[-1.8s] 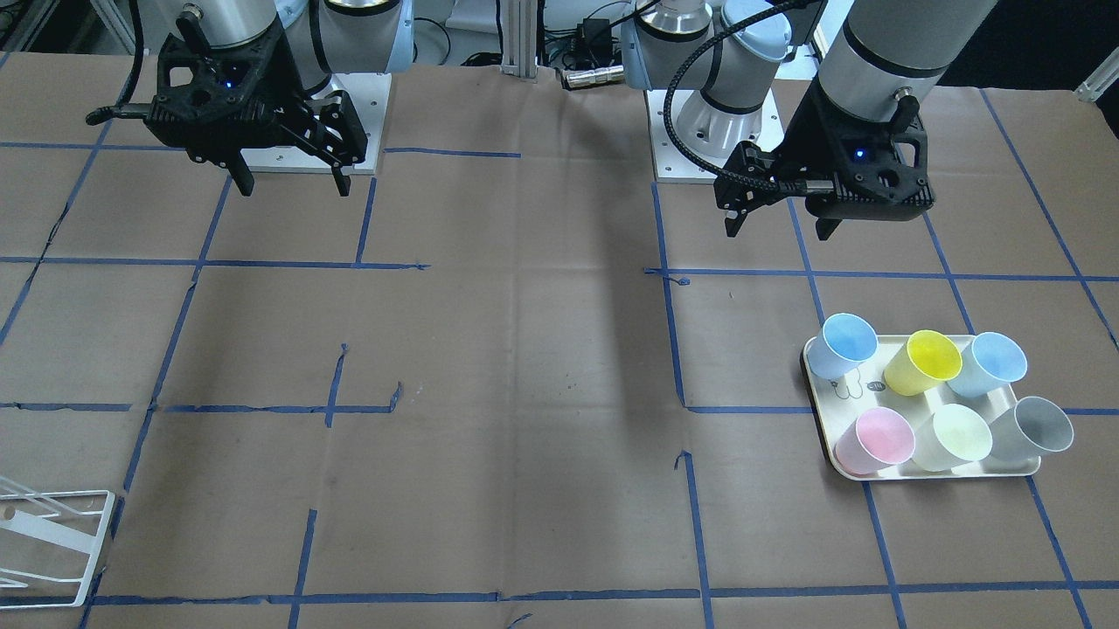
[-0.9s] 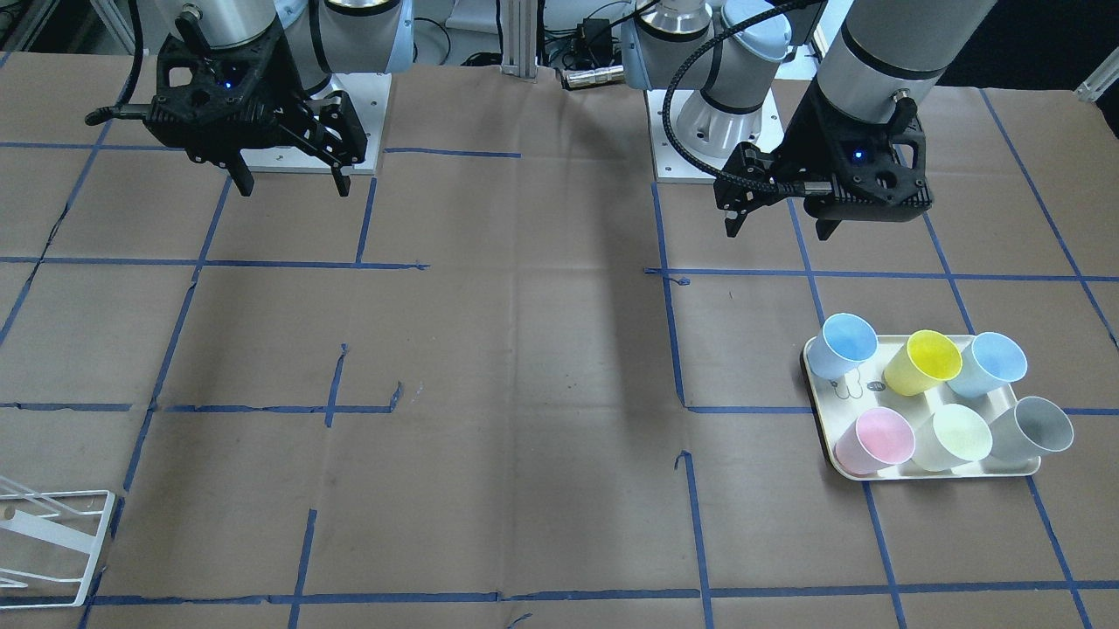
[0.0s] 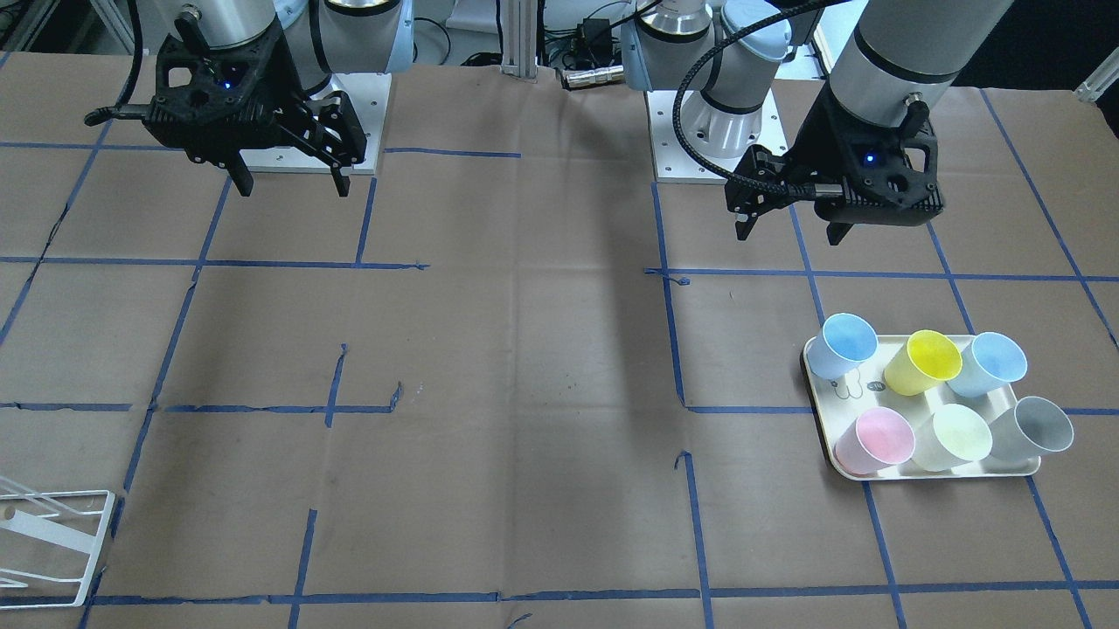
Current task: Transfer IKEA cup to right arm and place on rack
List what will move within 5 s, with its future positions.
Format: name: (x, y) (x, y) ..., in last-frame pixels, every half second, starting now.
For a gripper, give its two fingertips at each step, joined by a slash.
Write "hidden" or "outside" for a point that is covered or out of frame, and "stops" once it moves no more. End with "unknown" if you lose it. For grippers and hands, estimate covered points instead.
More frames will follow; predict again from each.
pale pink cup: (874, 442) (874, 442) (874, 442) (874, 442) (874, 442) (874, 442) (874, 442) (874, 442) (876, 442) (890, 440) (904, 439)
robot's left gripper: (827, 241)/(745, 237) (900, 297)/(819, 295) (963, 377)/(881, 373) (931, 420)/(855, 414) (904, 432)/(835, 426) (906, 435)/(842, 432) (891, 434)/(829, 432) (886, 436)/(824, 433) (883, 439)/(830, 437) (861, 440)/(852, 440) (871, 439)/(869, 439)

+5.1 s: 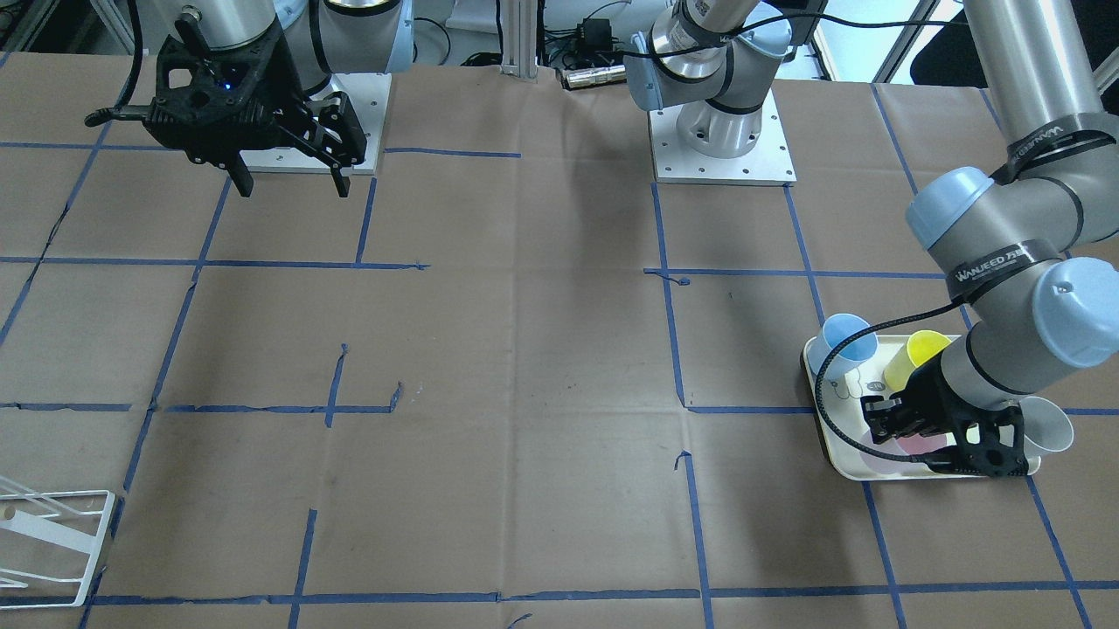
pale pink cup: (907, 439) (939, 413) (907, 413) (862, 418) (812, 421) (757, 422) (703, 423) (659, 380) (617, 332) (587, 305) (566, 298)
robot's left gripper: (878, 435)/(876, 435) (919, 398)/(917, 397) (895, 365)/(892, 365) (832, 377)/(830, 376) (791, 407)/(789, 406) (746, 418)/(744, 416) (686, 394)/(684, 392) (634, 341)/(633, 339) (601, 289)/(600, 287) (577, 275)/(576, 273) (551, 264)/(550, 262)
robot's right gripper: (342, 191)/(253, 192) (342, 191)/(253, 191) (342, 191)/(253, 191) (342, 192)/(254, 192) (342, 192)/(254, 192) (343, 192)/(254, 192) (346, 210)/(257, 211) (380, 252)/(301, 267) (402, 287)/(347, 301) (398, 298)/(372, 311) (394, 267)/(386, 296)

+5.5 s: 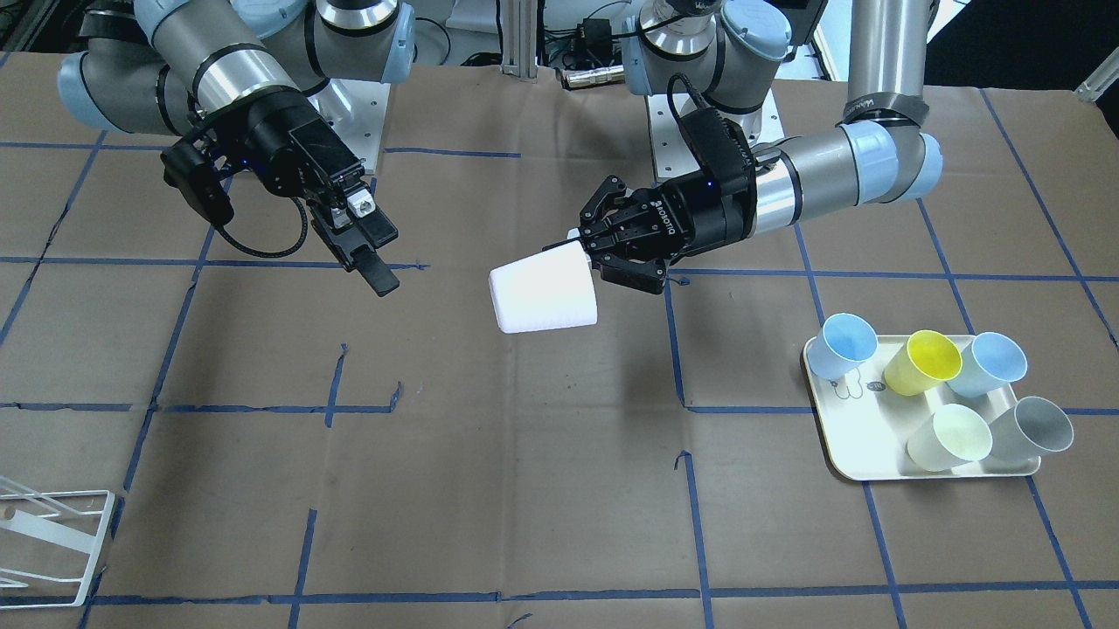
robot's right gripper: (387, 242)/(391, 288) (417, 269)/(418, 308) (410, 286)/(414, 318) (424, 275)/(436, 307) (425, 277)/(437, 311) (473, 281)/(481, 314) (493, 282)/(500, 317) (515, 299)/(520, 329) (525, 298)/(528, 327) stops

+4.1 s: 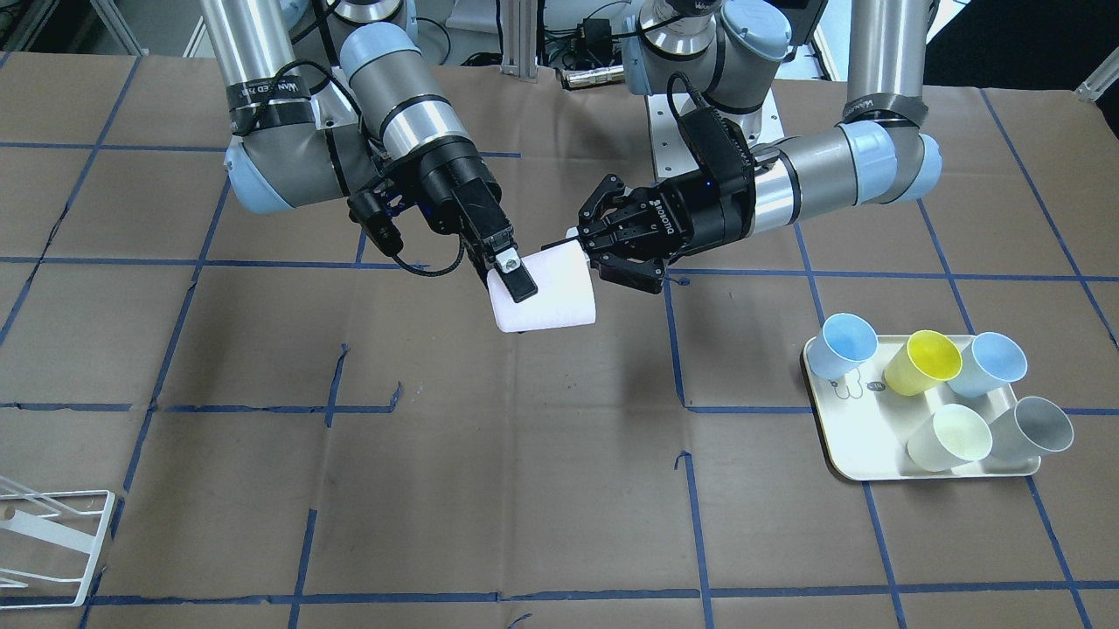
pale pink cup: (544, 290) (543, 289) (542, 287) (542, 285) (542, 284) (542, 282) (507, 307) (460, 341) (404, 377) (278, 431) (146, 470)
robot's left gripper: (542, 261)/(542, 259) (542, 260)/(542, 258) (542, 259)/(542, 257) (543, 255)/(541, 252) (546, 261)/(539, 240) (575, 281)/(546, 210) (633, 304)/(592, 225) (711, 353)/(655, 274) (767, 413)/(699, 349) (787, 429)/(709, 388) (801, 388)/(715, 366)
robot's right gripper: (525, 297)/(529, 327) (526, 299)/(532, 325) (527, 304)/(533, 327) (528, 307)/(533, 328) (530, 309)/(535, 329) (531, 310)/(535, 328) (526, 313)/(530, 332) (470, 337)/(469, 365) (420, 398)/(393, 427) (324, 457)/(273, 481) (156, 496)/(91, 509)

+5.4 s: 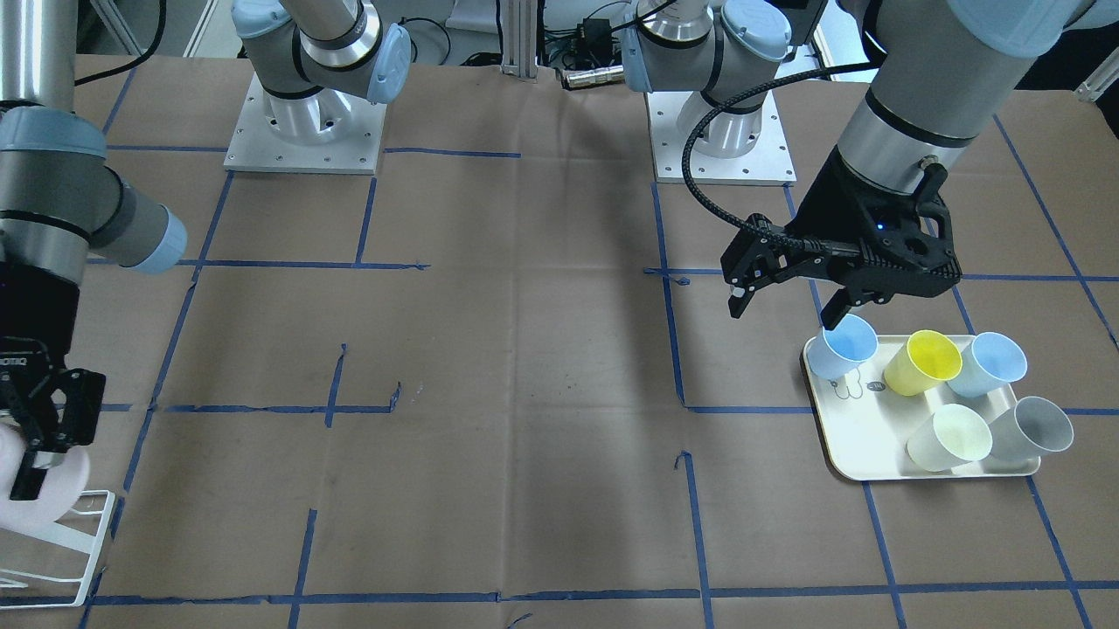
pale pink cup: (33, 480) hidden hidden hidden hidden hidden hidden hidden hidden hidden (0, 575)
robot's left gripper: (820, 326)/(736, 315) (828, 275)/(746, 273) (836, 269)/(755, 272) (837, 270)/(755, 273) (825, 269)/(742, 269) (825, 266)/(740, 261) (820, 261)/(735, 254) stops
robot's right gripper: (20, 508)/outside outside outside outside outside outside outside outside outside outside outside

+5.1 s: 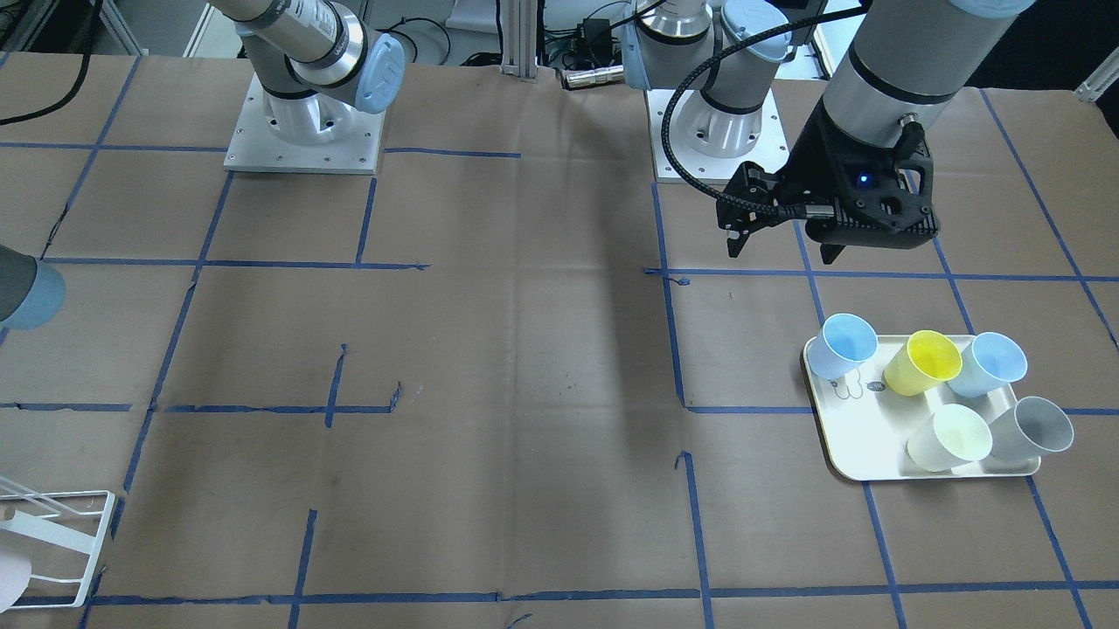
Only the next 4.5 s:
robot's left gripper: (820, 258)/(735, 252) (820, 257)/(736, 251) (849, 242)/(769, 236) (905, 232)/(830, 227) (917, 244)/(845, 240) (897, 302)/(830, 299) (871, 332)/(809, 329) (847, 340)/(789, 339) (842, 341)/(784, 339) (832, 342)/(794, 341)
robot's right gripper: outside outside (150, 473)/outside (302, 368)/(163, 449) (330, 317)/(225, 415) (403, 288)/(311, 392) (412, 274)/(341, 381) (410, 285)/(358, 385) stops

